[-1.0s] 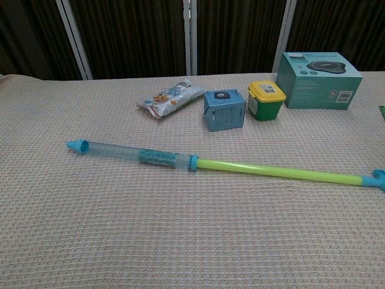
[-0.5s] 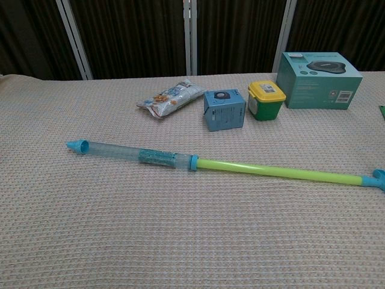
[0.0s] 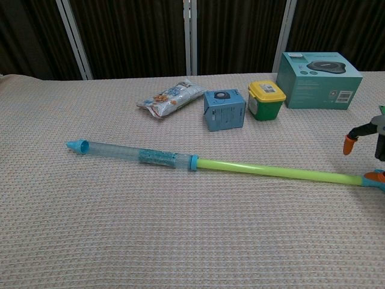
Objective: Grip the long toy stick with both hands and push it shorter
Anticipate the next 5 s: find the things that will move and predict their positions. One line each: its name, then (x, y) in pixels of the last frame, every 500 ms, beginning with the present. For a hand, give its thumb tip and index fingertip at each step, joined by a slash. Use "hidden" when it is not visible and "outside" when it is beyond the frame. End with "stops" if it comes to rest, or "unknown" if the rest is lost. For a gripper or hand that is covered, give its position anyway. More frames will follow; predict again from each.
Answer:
green and blue toy water squirter: (229, 166) (229, 166) (228, 167) (224, 169) (227, 169) (226, 170) (226, 162) (227, 151) (227, 145) (226, 150) (232, 165)
left robot hand: outside outside outside outside (38, 157)/(66, 110) (81, 171)/(97, 146) (89, 158)/(96, 146) (105, 153)/(111, 140) (131, 151)/(137, 138) (132, 148)/(141, 123) (100, 142)/(115, 89)
right robot hand: (365, 175)/(346, 154) (352, 180)/(340, 169) (355, 185)/(346, 174) (354, 181)/(348, 173) (360, 177)/(353, 169) (359, 178)/(352, 170) (355, 171)/(348, 163) (337, 158)/(330, 150) (308, 150)/(302, 142) (303, 149)/(292, 128) (337, 150)/(311, 98)

